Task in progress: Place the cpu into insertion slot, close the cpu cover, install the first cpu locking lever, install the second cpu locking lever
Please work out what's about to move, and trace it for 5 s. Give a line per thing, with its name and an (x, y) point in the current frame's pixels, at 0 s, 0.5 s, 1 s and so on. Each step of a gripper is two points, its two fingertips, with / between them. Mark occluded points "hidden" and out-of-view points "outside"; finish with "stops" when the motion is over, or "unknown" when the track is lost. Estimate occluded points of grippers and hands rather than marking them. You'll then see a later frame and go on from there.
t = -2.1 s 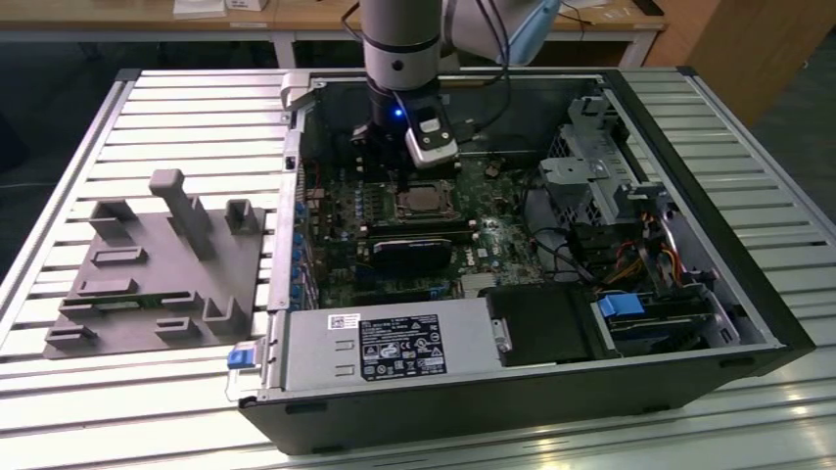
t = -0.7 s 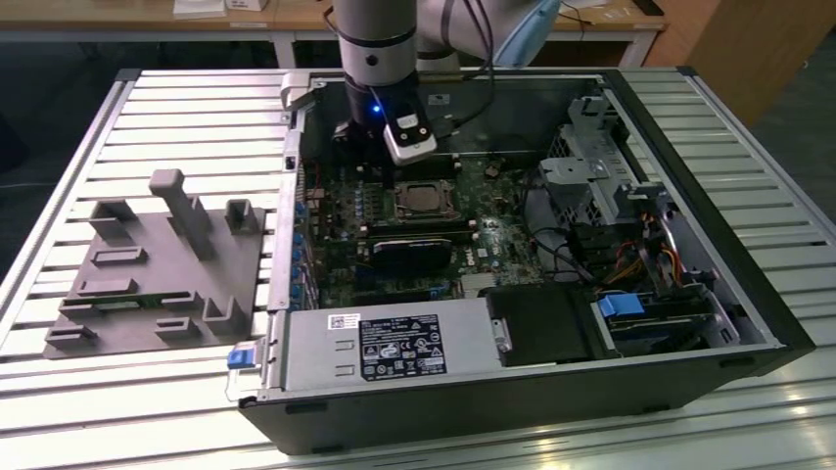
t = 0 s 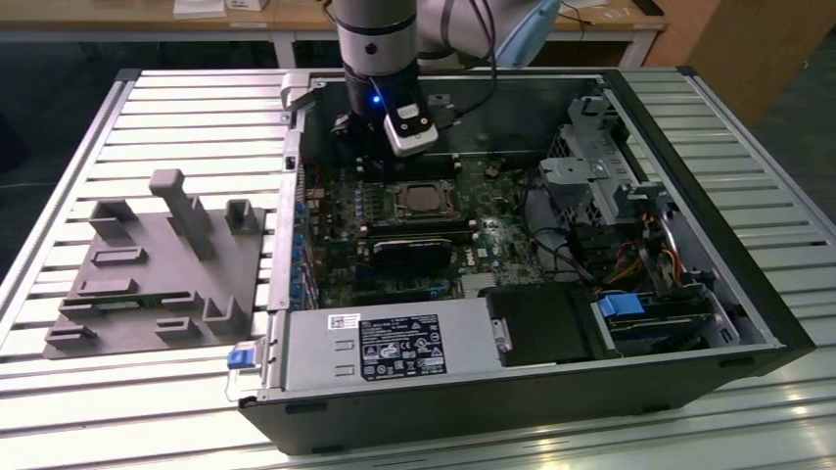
metal cpu locking lever: (381, 166) (382, 165) (383, 164) (385, 163) (387, 162) (387, 162) (387, 162) (387, 162) (391, 161) (396, 161) (408, 167)
gripper: (393, 179)/(393, 179) (393, 177)/(393, 177) (387, 177)/(387, 177) (383, 175)/(382, 175) (379, 170)/(378, 170) (376, 162)/(376, 162) (375, 155)/(375, 155) (375, 155)/(375, 155) (382, 155)/(382, 155) (392, 154)/(392, 154) (400, 154)/(399, 154)

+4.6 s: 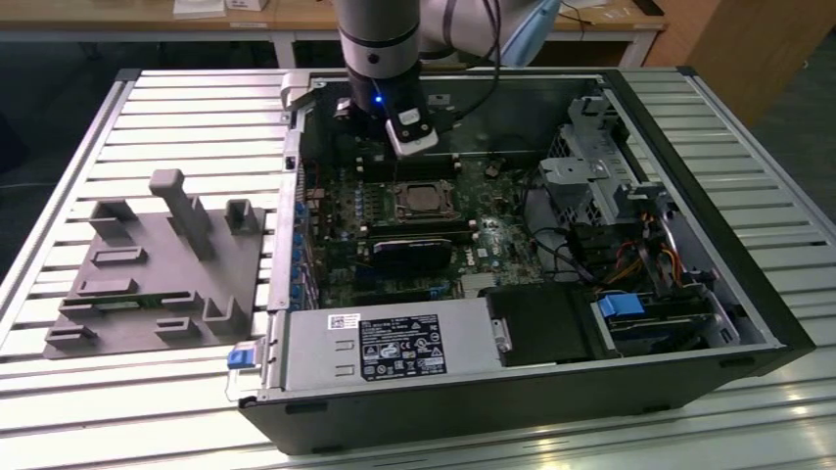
metal cpu locking lever: (397, 161) (411, 169) stops
gripper: (394, 154)/(394, 154) (401, 154)/(400, 154) (406, 154)/(405, 154) (409, 154)/(409, 154) (409, 154)/(409, 154) (410, 154)/(410, 154) (413, 155)/(413, 155) (417, 156)/(417, 156) (422, 157)/(421, 157) (425, 159)/(424, 159) (425, 163)/(425, 163)

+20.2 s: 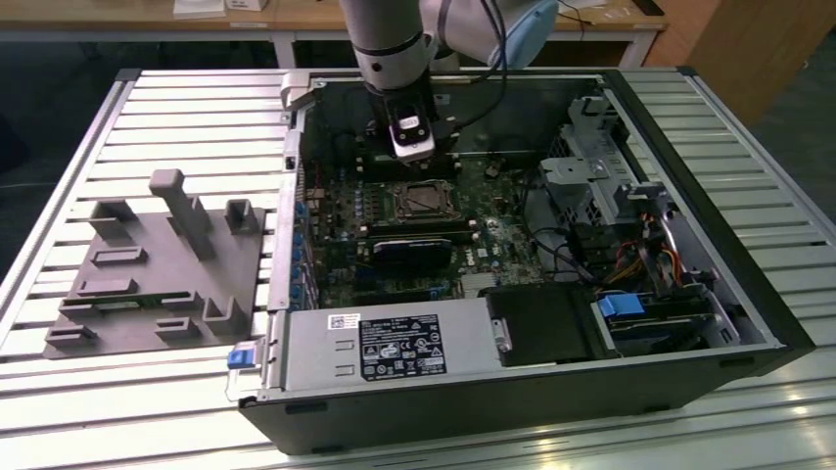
gripper: (423, 176)/(422, 176) (422, 180)/(421, 180) (422, 185)/(421, 185) (422, 192)/(422, 192) stops

